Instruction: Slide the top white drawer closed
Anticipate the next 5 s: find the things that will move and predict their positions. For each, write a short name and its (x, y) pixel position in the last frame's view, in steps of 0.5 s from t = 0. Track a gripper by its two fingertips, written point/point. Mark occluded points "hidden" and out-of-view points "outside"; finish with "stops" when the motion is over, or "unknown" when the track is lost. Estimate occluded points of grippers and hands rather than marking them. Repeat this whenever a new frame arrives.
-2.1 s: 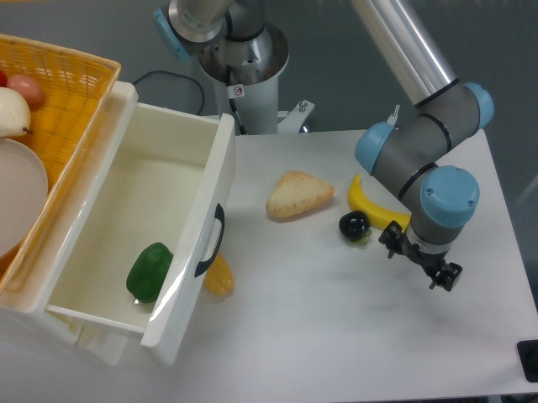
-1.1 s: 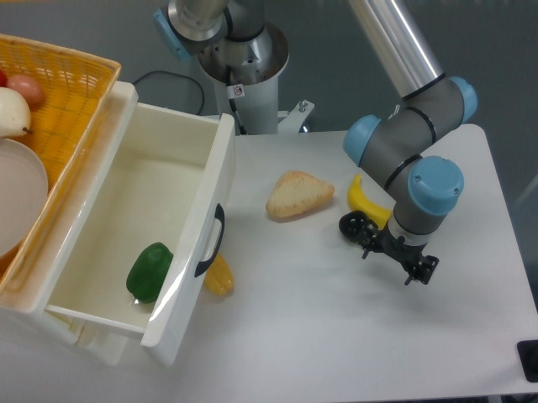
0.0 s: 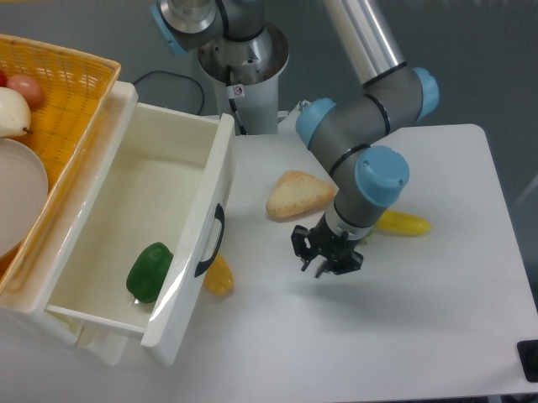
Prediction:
top white drawer: (146, 227) (146, 227) (146, 227) (146, 227) (146, 227) (145, 226) (143, 226) (139, 225) (134, 223) (126, 222) (117, 219)
green bell pepper: (149, 272) (149, 272) (149, 272) (149, 272) (149, 272) (147, 272) (144, 271) (139, 269) (132, 267) (121, 265) (106, 261)
gripper: (318, 273)/(304, 266) (285, 265)/(277, 261) (263, 262)/(255, 258) (252, 253)/(245, 250) (244, 246)/(237, 243) (232, 244)/(225, 240) (223, 242)/(216, 239) (219, 239)/(212, 235) (213, 237)/(205, 234) (203, 233)/(196, 230) (187, 232)/(180, 228)

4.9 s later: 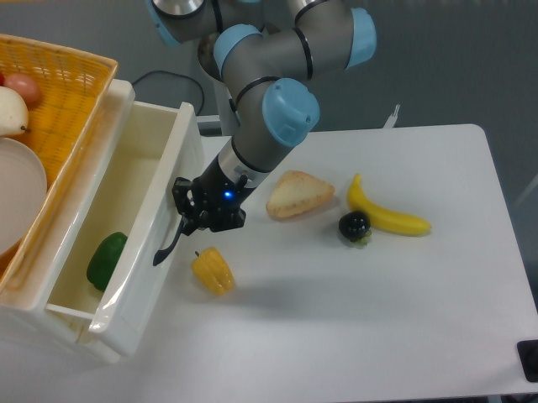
top white drawer: (119, 220) (110, 218) (103, 216) (98, 214) (95, 213) (90, 213) (84, 212) (77, 211) stops
green bell pepper: (109, 262) (95, 258) (84, 255) (81, 254) hidden hidden hidden hidden hidden hidden hidden
white drawer cabinet: (76, 230) (76, 230) (76, 230) (76, 230) (76, 230) (75, 230) (70, 229) (65, 228) stops
yellow basket with plate and food: (45, 139) (45, 139) (45, 139) (45, 139) (45, 139) (44, 139) (39, 138) (34, 138) stops
gripper: (190, 232)/(183, 228) (176, 230)/(169, 226) (166, 228)/(158, 224) (158, 226)/(151, 222) (151, 224)/(144, 220) (147, 224)/(140, 220) (142, 222)/(134, 218) (133, 224)/(126, 220) (133, 225)/(126, 220) (161, 237)/(148, 230) (240, 255)/(220, 247)

